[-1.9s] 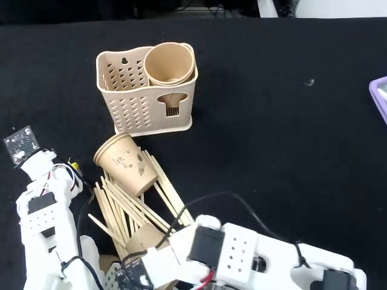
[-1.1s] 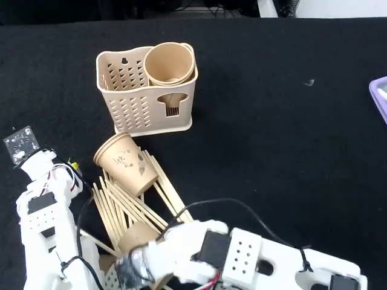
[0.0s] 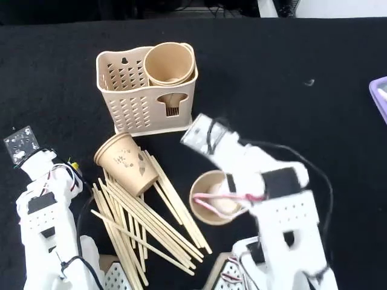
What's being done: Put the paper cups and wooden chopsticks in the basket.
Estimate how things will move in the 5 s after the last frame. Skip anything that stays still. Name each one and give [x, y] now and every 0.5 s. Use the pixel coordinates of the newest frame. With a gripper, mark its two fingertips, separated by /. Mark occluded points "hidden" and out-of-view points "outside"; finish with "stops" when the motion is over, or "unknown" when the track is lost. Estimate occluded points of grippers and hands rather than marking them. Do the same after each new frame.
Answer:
brown paper cup: [215, 198] [221, 191] [217, 111] [173, 52] [160, 49] [169, 65] stops
printed brown paper cup: [126, 164] [126, 164] [126, 164] [126, 164] [126, 164] [126, 164] [126, 164] [126, 164] [146, 180] [161, 193] [161, 193]
left gripper: [68, 176]/[75, 169] [68, 176]/[75, 169] [68, 176]/[75, 169] [68, 176]/[75, 169] [68, 176]/[75, 169] [68, 176]/[75, 169] [59, 164]/[68, 158] [82, 151]/[98, 147] [101, 165]/[118, 165] [119, 178]/[137, 182] [128, 183]/[150, 192]
right gripper: [224, 191]/[230, 186] [230, 184]/[236, 179] [233, 111]/[242, 106] [190, 57]/[199, 53] [177, 55]/[187, 50] [213, 57]/[233, 53] [261, 97]/[281, 97] [245, 158]/[263, 156] [243, 164]/[261, 163] [242, 169]/[260, 167] [242, 170]/[260, 168]

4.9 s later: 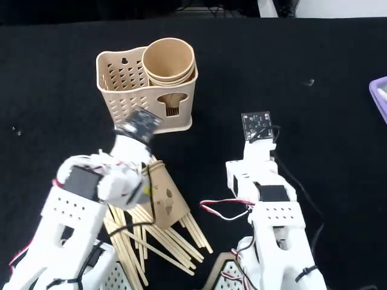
printed brown paper cup: [161, 193] [160, 193] [151, 182] [151, 182] [151, 182] [171, 207] [191, 231] [196, 247] [201, 252] [207, 259] [210, 258]
left gripper: [130, 184]/[148, 192] [121, 179]/[158, 196] [118, 176]/[145, 190] [110, 172]/[133, 181] [91, 158]/[122, 156] [120, 178]/[147, 182] [150, 199]/[171, 207] [180, 226]/[194, 245] [189, 236]/[200, 260] [188, 246]/[197, 274] [184, 233]/[200, 256]
right gripper: [242, 170]/[260, 168] [242, 170]/[260, 168] [242, 170]/[260, 168] [242, 170]/[260, 168] [242, 170]/[260, 168] [246, 170]/[264, 168] [250, 169]/[269, 169] [263, 169]/[279, 172] [273, 170]/[289, 175] stops

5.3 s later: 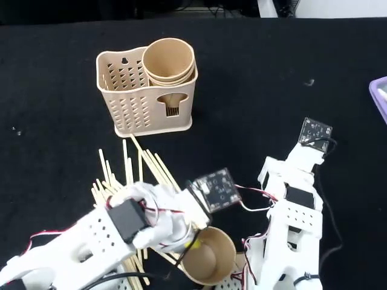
printed brown paper cup: [207, 256] [190, 243] [163, 129] [165, 96] [167, 62] [168, 51] [168, 56] stops
wooden chopstick: [187, 201] [187, 201] [187, 201] [187, 201] [187, 201] [187, 201] [187, 201] [187, 201] [187, 201] [188, 205] [192, 214]
left gripper: [178, 227]/[197, 246] [180, 225]/[186, 233] [130, 130]/[142, 130] [135, 99]/[146, 98] [140, 68]/[151, 66] [119, 67]/[131, 62] [83, 85]/[96, 77] [58, 130]/[71, 122] [60, 185]/[68, 179] [68, 190]/[75, 184] [68, 190]/[75, 184]
right gripper: [275, 170]/[291, 175] [275, 170]/[291, 175] [275, 170]/[291, 175] [274, 169]/[290, 174] [274, 168]/[289, 173] [271, 167]/[286, 171] [266, 166]/[282, 170] [240, 174]/[256, 173] [193, 190]/[209, 180] [174, 193]/[186, 183] [175, 187]/[181, 181]

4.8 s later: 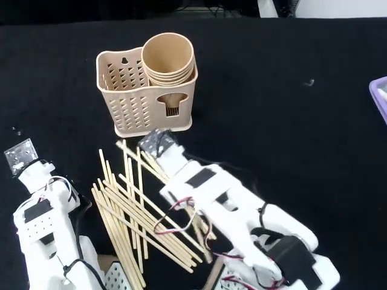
wooden chopstick: [161, 178] [168, 173] [169, 175] [159, 178] [152, 192] [152, 194] [156, 198] [158, 201] [155, 204] [158, 206] [161, 209]
wooden chopstick: [190, 211] [194, 217] [201, 216] [207, 214] hidden hidden hidden hidden hidden hidden [206, 225]
right gripper: [172, 188]/[180, 181] [178, 184]/[183, 179] [184, 190]/[189, 185] [170, 184]/[174, 178] [161, 199]/[166, 192] [162, 202]/[169, 190] [163, 204]/[169, 194] [159, 207]/[163, 200] [153, 208]/[157, 201] [158, 210]/[162, 203] [162, 212]/[166, 206]

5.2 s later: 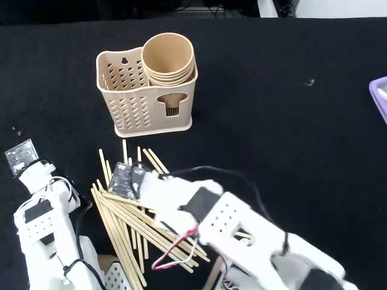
wooden chopstick: [162, 210] [160, 206] [159, 204] [164, 203] [168, 203] [169, 202] stops
wooden chopstick: [177, 194] [177, 194] [177, 194] [177, 194] [177, 194] [172, 173] [165, 146] [159, 120] [130, 72] [111, 44] [115, 55]
wooden chopstick: [183, 193] [183, 193] [183, 193] [182, 193] [181, 193] [175, 172] [168, 145] [160, 119] [132, 71] [112, 44] [113, 56]
wooden chopstick: [206, 225] [206, 225] [205, 225] [205, 223] [204, 220] [207, 224] [209, 229] [212, 233] stops
right gripper: [164, 213]/[167, 207] [159, 210]/[164, 201] [156, 206]/[163, 195] [156, 196]/[166, 184] [157, 186]/[169, 173] [154, 165]/[165, 153] [150, 141]/[160, 131] [147, 117]/[154, 109] [122, 58]/[130, 52] [111, 45]/[120, 38] [128, 113]/[137, 102]

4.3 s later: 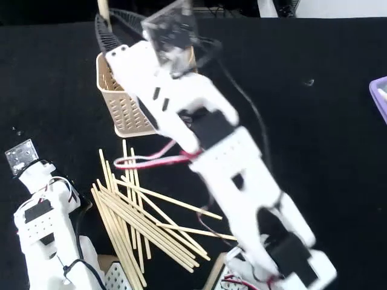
wooden chopstick: [168, 199] [168, 199] [168, 199] [168, 199] [169, 191] [171, 191] stops
wooden chopstick: [109, 39] [113, 51] [117, 62] [120, 74] [120, 74] [120, 74] [120, 74] [120, 74] [116, 75] [113, 77] [111, 77]
wooden chopstick: [111, 39] [113, 51] [114, 63] [115, 75] stops
wooden chopstick: [213, 234] [213, 234] [213, 234] [213, 234] [213, 231] [213, 228] hidden [216, 224] stops
wooden chopstick: [164, 215] [164, 215] [164, 215] [164, 215] [162, 214] [159, 204] [153, 153] [133, 66] [134, 70] [135, 74] [135, 77]
wooden chopstick: [162, 225] [162, 225] [162, 225] [162, 225] [160, 222] [158, 208] [151, 156] [129, 68] [125, 72] [121, 75] [119, 77]
right gripper: [104, 18]/[113, 12] [121, 86]/[130, 76] [138, 153]/[147, 140] [155, 221]/[164, 204] [148, 217]/[158, 198] [147, 204]/[152, 196] [143, 152]/[150, 145] [126, 68]/[139, 61] [128, 64]/[146, 58] [130, 59]/[152, 54] [132, 56]/[156, 51]

